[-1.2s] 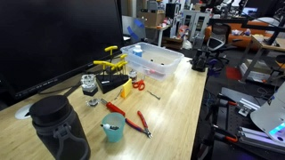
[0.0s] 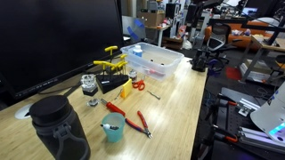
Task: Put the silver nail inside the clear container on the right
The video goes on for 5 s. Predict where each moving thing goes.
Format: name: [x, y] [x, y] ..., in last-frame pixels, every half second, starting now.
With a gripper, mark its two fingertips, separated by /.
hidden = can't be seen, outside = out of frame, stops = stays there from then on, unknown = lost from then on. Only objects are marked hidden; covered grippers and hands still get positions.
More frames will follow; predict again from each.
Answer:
silver nail: [154, 95] [154, 95] [154, 95] [154, 95] [154, 95] [154, 95] [154, 95] [154, 95] [155, 94] [157, 94] [155, 85]
gripper: [193, 27]/[188, 31] [190, 31]/[185, 34] [170, 55]/[164, 57] [167, 63]/[162, 66] [167, 73]/[162, 77] [163, 85]/[158, 90] [161, 87]/[155, 94] [158, 89]/[151, 97] [157, 89]/[153, 93] [156, 90]/[155, 91] [153, 92]/[152, 92]

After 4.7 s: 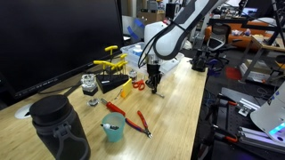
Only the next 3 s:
silver nail: [158, 94] [153, 81] [148, 68] [155, 45] [159, 57] [159, 68] [158, 72]
gripper: [155, 91]/[154, 92] [151, 89]/[150, 89] [144, 63]/[144, 63] [154, 40]/[153, 41] [158, 52]/[157, 52] [158, 57]/[155, 58] [158, 55]/[154, 56]

